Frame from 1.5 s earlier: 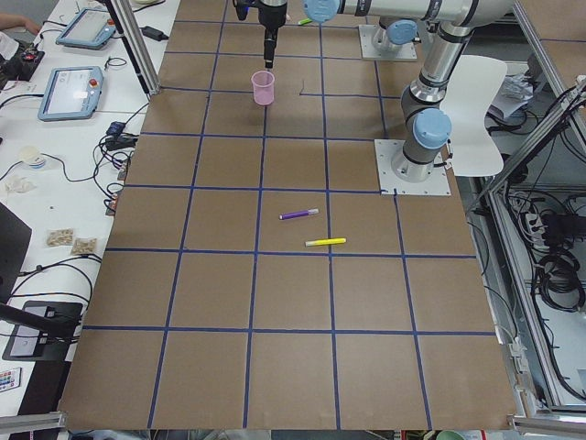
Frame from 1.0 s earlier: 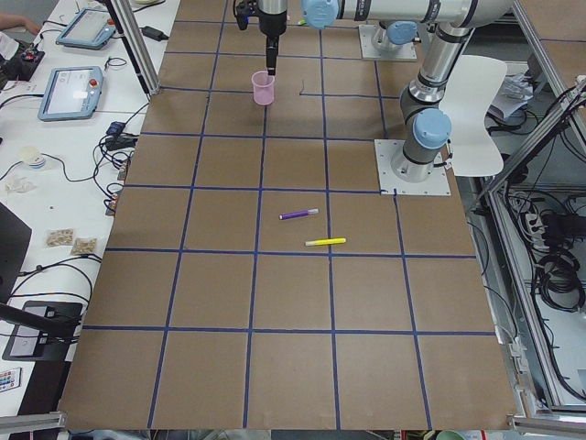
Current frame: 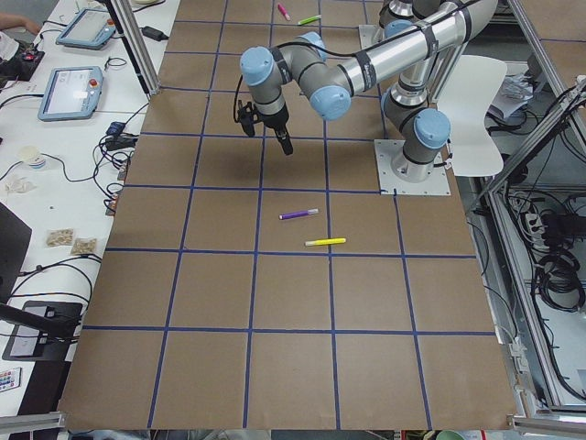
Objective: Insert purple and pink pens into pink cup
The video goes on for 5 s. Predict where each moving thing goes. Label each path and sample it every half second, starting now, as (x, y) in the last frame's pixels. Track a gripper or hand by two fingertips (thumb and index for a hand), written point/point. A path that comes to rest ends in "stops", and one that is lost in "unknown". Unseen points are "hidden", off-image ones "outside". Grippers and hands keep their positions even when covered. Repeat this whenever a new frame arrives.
purple pen: (299, 214) (299, 214) (299, 214) (299, 214) (299, 214) (295, 209) (291, 205) (286, 196) (282, 187) (279, 178) (277, 169)
pink pen: (284, 12) (284, 12) (284, 12) (284, 12) (284, 12) (284, 12) (284, 12) (285, 11) (281, 8) (275, 3) (274, 11)
robot's left gripper: (291, 161)/(282, 140) (299, 194)/(286, 174) (295, 214)/(281, 195) (294, 224)/(283, 204) (294, 224)/(284, 205) (293, 219)/(289, 211) (291, 217)/(289, 213) (278, 201)/(277, 197) (274, 191)/(272, 187) (271, 181)/(269, 177) (269, 173)/(267, 169)
robot's right gripper: outside outside outside outside (287, 2)/(272, 3) (290, 6)/(276, 8) (289, 8)/(276, 11) (285, 11)/(281, 12) outside outside (278, 10)/(274, 11)

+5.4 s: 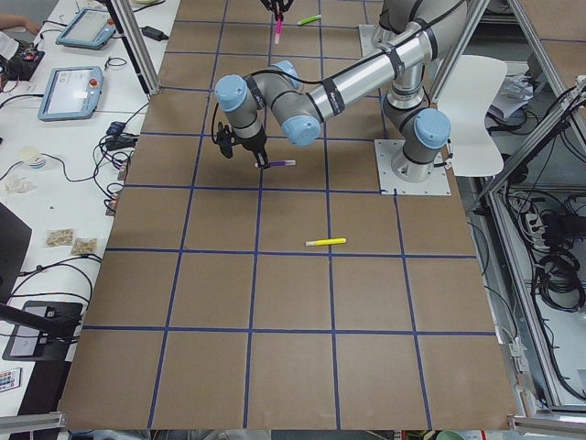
purple pen: (276, 163) (274, 158) (273, 154) (272, 150) (270, 141) (260, 111) (258, 94) (258, 81) (259, 73) (260, 77) (261, 80)
pink pen: (277, 31) (272, 51) (269, 63) hidden (265, 83) stops
robot's left gripper: (267, 165)/(266, 160) (268, 161)/(267, 157) (266, 159)/(265, 155) (265, 155)/(264, 151) (263, 148)/(262, 145) (255, 119)/(253, 115) (248, 80)/(246, 77) (248, 70)/(246, 67) (254, 73)/(252, 70) (255, 76)/(254, 73) (257, 79)/(255, 74)
robot's right gripper: (281, 37)/(277, 36) (279, 54)/(275, 52) (272, 58)/(269, 57) (272, 60)/(264, 57) (269, 52)/(251, 42) (261, 3)/outside outside stops

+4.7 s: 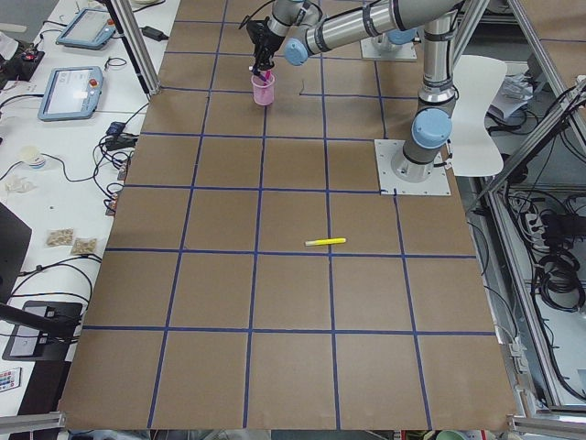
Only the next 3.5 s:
hand of person in yellow shirt on the left: outside outside outside (551, 231)/(543, 237) (519, 185)/(511, 188) (497, 159)/(489, 162) (495, 176)/(488, 179) (494, 191)/(486, 195)
hand of person in yellow shirt on the right: outside outside outside outside outside (528, 179)/(530, 186) (499, 185)/(503, 193) (473, 190)/(479, 199)
robot's left gripper: (256, 77)/(254, 74) (257, 80)/(253, 70) (252, 82)/(248, 67) (263, 88)/(262, 73) (278, 92)/(281, 73) (275, 83)/(279, 64) (273, 80)/(277, 61) (273, 79)/(277, 60)

